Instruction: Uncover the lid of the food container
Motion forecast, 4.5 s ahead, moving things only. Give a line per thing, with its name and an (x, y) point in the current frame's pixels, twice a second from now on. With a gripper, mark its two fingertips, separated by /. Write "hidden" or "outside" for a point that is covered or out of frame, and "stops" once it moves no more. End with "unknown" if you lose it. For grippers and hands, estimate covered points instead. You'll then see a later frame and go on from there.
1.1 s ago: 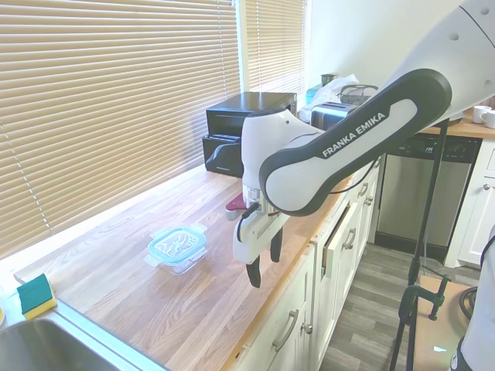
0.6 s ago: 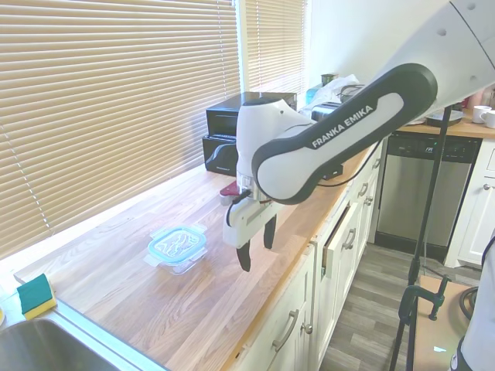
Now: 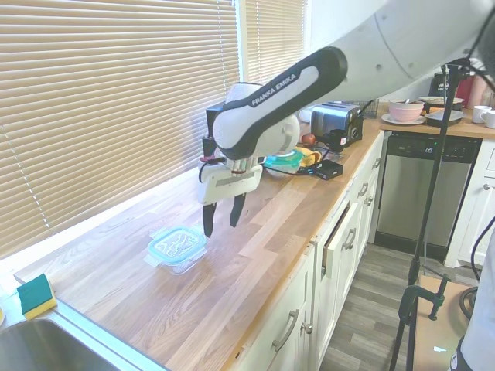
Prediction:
clear lid with blue rim: (177, 244) (177, 244) (177, 244) (177, 244) (177, 244) (177, 245) (176, 246) (172, 251) (164, 262) (156, 273)
robot gripper: (208, 237)/(233, 226) (188, 226)/(212, 223) (182, 227)/(206, 228) (181, 230)/(204, 234) (185, 230)/(204, 236) (190, 231)/(204, 236) (190, 233)/(197, 235) (182, 238)/(186, 239) (165, 248)/(169, 247) (148, 257)/(152, 255)

